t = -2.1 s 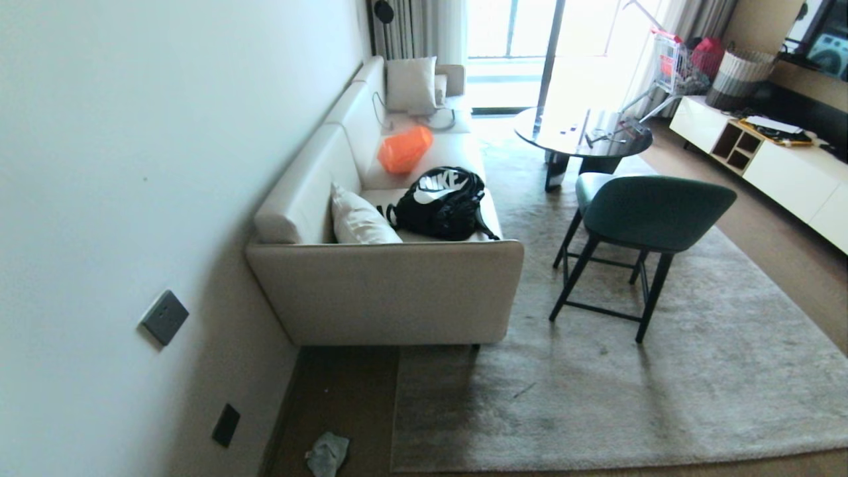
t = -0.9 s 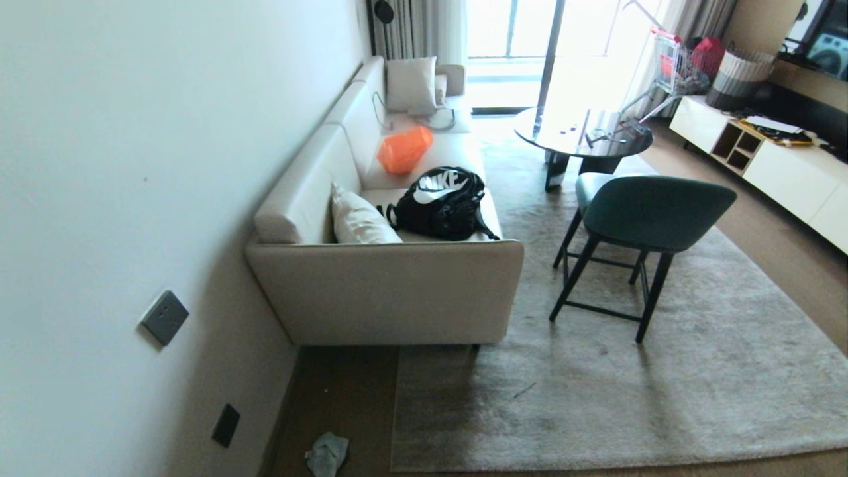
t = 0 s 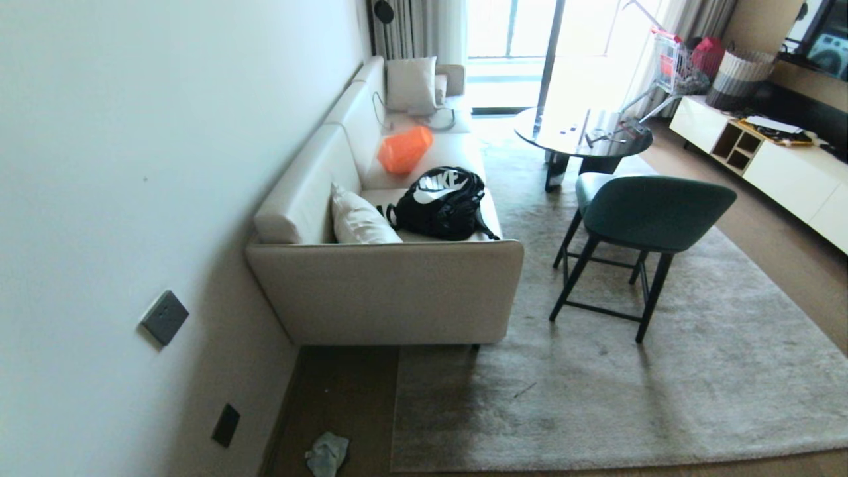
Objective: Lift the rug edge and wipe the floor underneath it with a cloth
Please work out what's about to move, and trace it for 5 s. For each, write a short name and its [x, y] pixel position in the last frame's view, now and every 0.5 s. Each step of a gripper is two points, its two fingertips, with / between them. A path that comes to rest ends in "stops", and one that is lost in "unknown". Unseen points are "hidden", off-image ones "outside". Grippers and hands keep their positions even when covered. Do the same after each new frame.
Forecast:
gray cloth: [327, 454] [327, 454] [327, 454] [327, 454] [325, 452] [321, 446] [316, 438] [312, 431] [308, 424] [304, 418] [302, 416]

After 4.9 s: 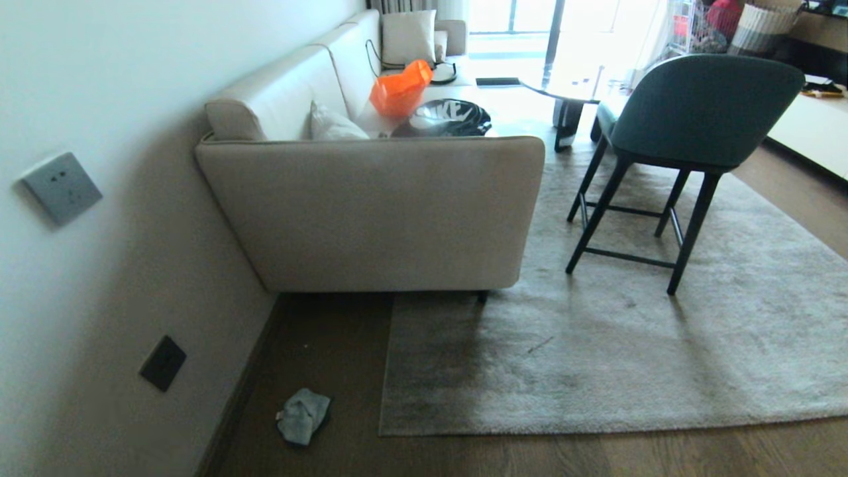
gray cloth: [302, 416] [302, 415] [302, 415] [302, 415] [302, 415] [302, 412] [300, 395] [298, 376] [293, 357] [288, 339] [283, 322]

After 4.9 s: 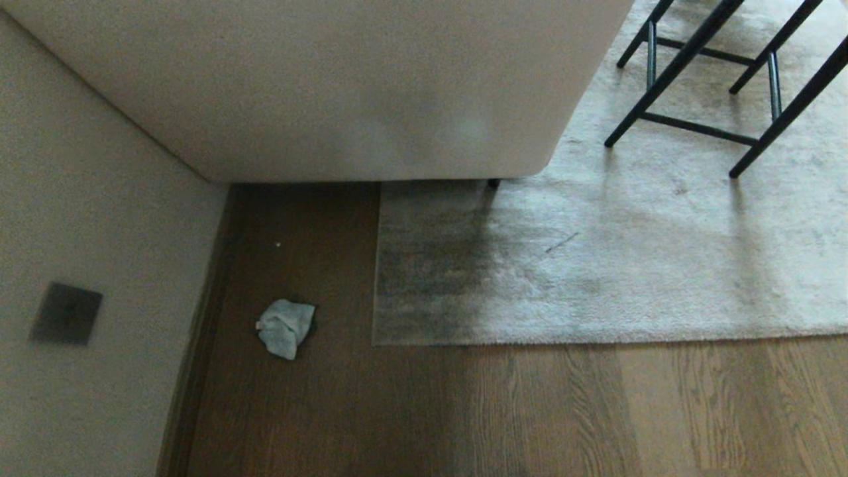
gray cloth: [285, 326] [278, 310] [268, 294] [256, 279] [241, 264] [222, 249] [202, 235] [194, 232] stops

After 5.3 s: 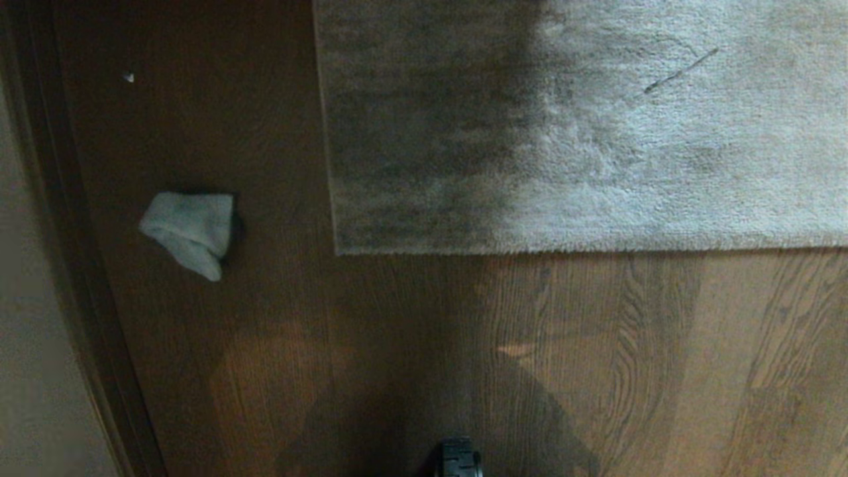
robot's left gripper: outside outside outside outside outside outside outside [32, 320]/[35, 320] [112, 282]/[116, 282] [79, 244]/[143, 245] [61, 235]/[149, 235]

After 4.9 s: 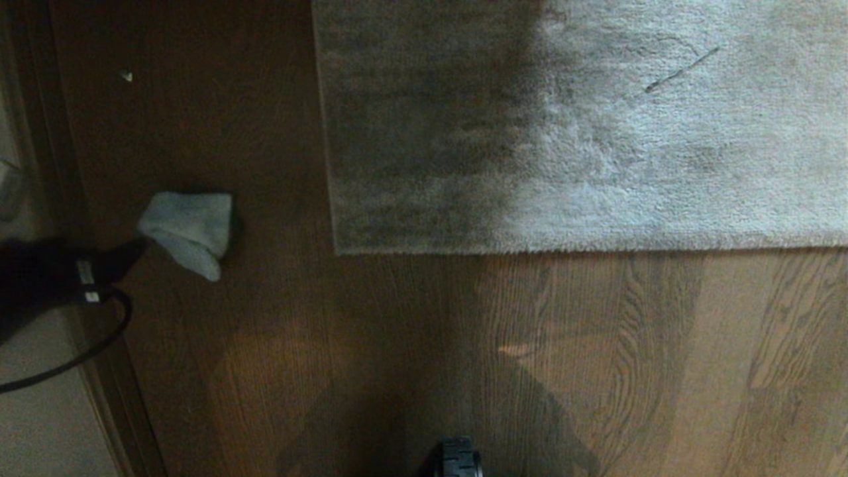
gray cloth: [191, 231] [191, 231] [191, 231] [191, 231] [191, 231] [191, 231] [199, 233] [186, 230] [166, 237] [147, 251] [132, 269]
robot's left gripper: [60, 243]/[144, 242] [79, 220]/[167, 221] [113, 214]/[195, 215] [139, 219]/[214, 220] [161, 227]/[231, 229] [169, 232]/[231, 234] [192, 231]/[199, 231] [178, 227]/[181, 227] [147, 229]/[150, 229] [127, 249]/[130, 249] [114, 269]/[117, 269]

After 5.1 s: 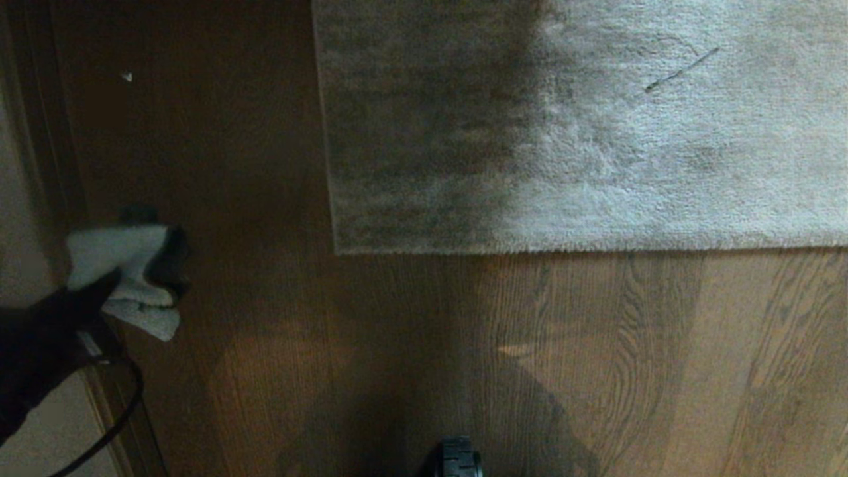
gray cloth: [129, 274] [111, 328] [89, 424] [98, 452] [104, 476] [89, 476] stops
robot's left gripper: [110, 275]/[113, 275] [87, 329]/[91, 329] [53, 436]/[57, 436] outside outside outside outside stops

